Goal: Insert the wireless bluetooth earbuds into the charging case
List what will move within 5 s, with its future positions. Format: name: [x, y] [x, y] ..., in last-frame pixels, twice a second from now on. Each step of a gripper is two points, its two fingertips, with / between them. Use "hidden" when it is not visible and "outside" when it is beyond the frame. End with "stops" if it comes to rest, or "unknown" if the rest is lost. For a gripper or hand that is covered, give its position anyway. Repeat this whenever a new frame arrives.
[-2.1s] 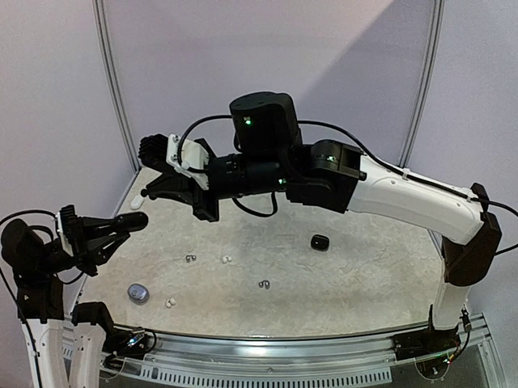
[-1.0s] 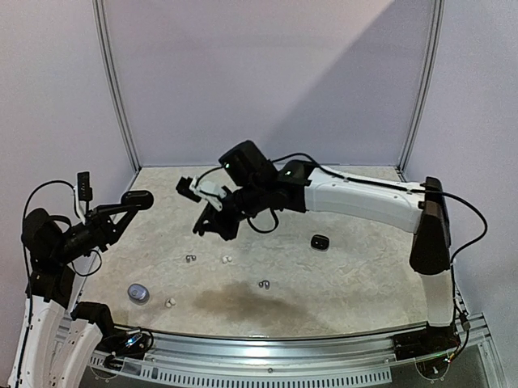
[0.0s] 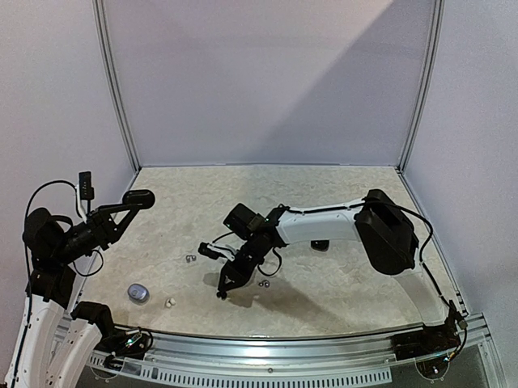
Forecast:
black oval charging case: [138, 200] [142, 203] [148, 220] [151, 230] [153, 236] [154, 237] [156, 237] [159, 233] [157, 219] [155, 213] [152, 209]
robot's left gripper: [135, 205]/[137, 206] [138, 207]/[139, 210] [146, 225]/[146, 233] [148, 232]/[148, 241] [149, 237]/[149, 247] [149, 238]/[150, 248] [150, 241]/[151, 251] [153, 237]/[154, 246] [153, 224]/[152, 230] [150, 218]/[151, 223] [148, 215]/[148, 220]
robot's right gripper: [221, 290]/[223, 287] [216, 284]/[225, 269] [163, 208]/[172, 170] [151, 236]/[157, 199] [152, 241]/[157, 207] [152, 240]/[159, 209] [151, 225]/[160, 195] [154, 218]/[162, 191] [156, 208]/[165, 181] [178, 165]/[189, 153] [208, 256]/[217, 246]

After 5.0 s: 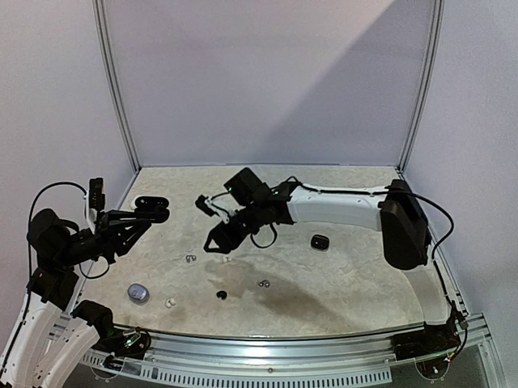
black oval charging case: [152, 209] [151, 209] [151, 209] [151, 209] [151, 209] [151, 209] [156, 221] [161, 230] [162, 233] stops
black earbud: [222, 295] [222, 295] [222, 295] [222, 296] [221, 298] [225, 301] [218, 223] [181, 194] hidden hidden hidden
robot's left gripper: [148, 215]/[149, 220] [146, 214]/[148, 219] [146, 214]/[148, 219] [146, 214]/[148, 219] [146, 215]/[147, 220] [146, 215]/[147, 220] [151, 225]/[151, 233] [156, 234]/[155, 243] stops
robot's right gripper: [206, 249]/[215, 240] [217, 286]/[223, 277] [221, 287]/[225, 279] [220, 293]/[225, 285] [220, 296]/[222, 291] [222, 297]/[223, 297] [218, 223]/[218, 222] [172, 195]/[173, 194] [153, 223]/[153, 222] stops

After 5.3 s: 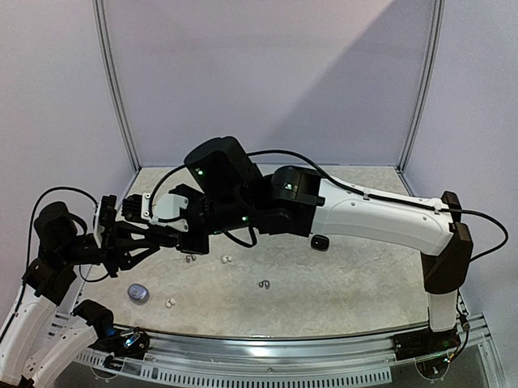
black oval charging case: [163, 234] [163, 236] [163, 235] [163, 236] [162, 240] [161, 236] [163, 230] [204, 196] [337, 217] [348, 220] [351, 221]
robot's left gripper: [158, 236]/[158, 246] [157, 238]/[157, 247] [158, 239]/[158, 248] [157, 240]/[157, 249] [158, 237]/[158, 246] [157, 234]/[157, 242] [156, 233]/[156, 242] [144, 207]/[157, 227] [127, 207]/[149, 216] stops
robot's right gripper: [153, 230]/[154, 229] [153, 237]/[154, 223] [156, 223]/[158, 204] [160, 205]/[164, 193] [177, 225]/[187, 193] [171, 239]/[174, 209] [170, 239]/[170, 232] [226, 192]/[230, 189] [336, 220]/[341, 222] [348, 223]/[361, 227] [345, 207]/[366, 206]

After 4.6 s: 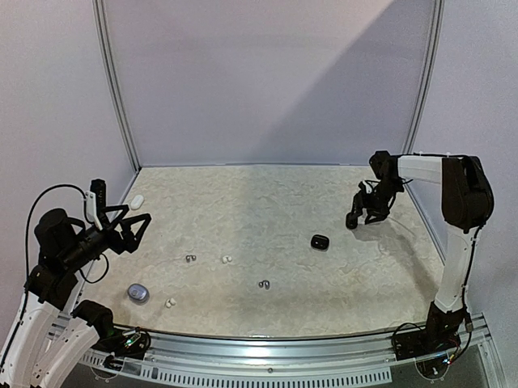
white oval charging case: [137, 202] [137, 202] [137, 202] [137, 202] [137, 202] [142, 205] [151, 193] [159, 209] [162, 212] [164, 212] [182, 207]
robot's left gripper: [128, 208]/[149, 216] [129, 209]/[152, 216] [126, 172]/[146, 187] [121, 193]/[138, 203] [129, 203]/[141, 209] [136, 207]/[142, 211] [145, 188]/[146, 202] [158, 201]/[158, 219] [162, 199]/[163, 217] [162, 195]/[164, 223] [145, 207]/[158, 231]
robot's right gripper: [351, 218]/[366, 222] [330, 203]/[353, 197] [309, 196]/[336, 183] [304, 207]/[331, 193] [293, 200]/[320, 182] [290, 205]/[317, 186] [260, 165]/[284, 157] [181, 200]/[199, 190] [169, 211]/[180, 205] [171, 212]/[176, 209] [195, 219]/[196, 212]

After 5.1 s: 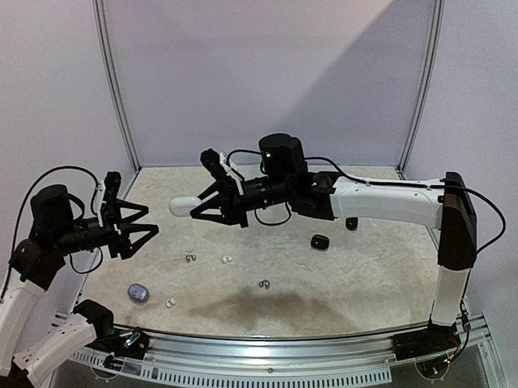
white oval charging case: [185, 206] [163, 185] [153, 208] [149, 213] [147, 214] [137, 206] [125, 196] [116, 190] stops
white earbud: [170, 302] [170, 302] [170, 302] [170, 302] [170, 302] [170, 302] [170, 302] [170, 302] hidden [175, 303] [205, 307]
robot's left gripper: [147, 210]/[157, 228] [140, 208]/[142, 230] [137, 211]/[137, 229] [139, 214]/[139, 226] [141, 216]/[140, 224] [141, 216]/[140, 223] [124, 200]/[127, 205] [111, 196]/[116, 199] stops
robot's right gripper: [193, 214]/[193, 206] [171, 194]/[169, 184] [159, 218]/[158, 208] [158, 222]/[156, 213] [156, 221]/[154, 212] [153, 221]/[151, 212] [152, 225]/[157, 202] [166, 315]/[169, 292] [170, 307]/[171, 296] [177, 303]/[177, 297] [209, 304]/[210, 299]

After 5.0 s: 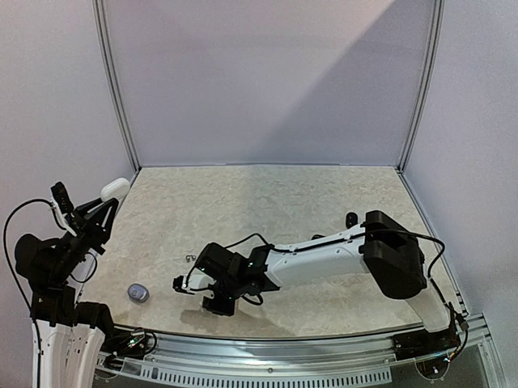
white oval charging case: [116, 190] [131, 197] [146, 213] [152, 229] [154, 238] [156, 241] [155, 236] [153, 228] stops
white earbud: [205, 307] hidden [218, 305] stops
robot's left gripper: [110, 196]/[115, 200] [126, 202]/[129, 207] [143, 213]/[144, 219] [147, 229]/[148, 238] [149, 237]/[149, 247] [152, 245]/[152, 255] [150, 240]/[151, 249] [148, 231]/[149, 239] stops
robot's right gripper: [207, 304]/[208, 298] [218, 307]/[222, 295] [213, 294]/[220, 272] [183, 241]/[191, 203] [157, 245]/[164, 205] [153, 233]/[162, 196] [156, 229]/[166, 195] [184, 186]/[191, 168] [219, 233]/[224, 227] [225, 248]/[229, 243] [225, 258]/[228, 253]

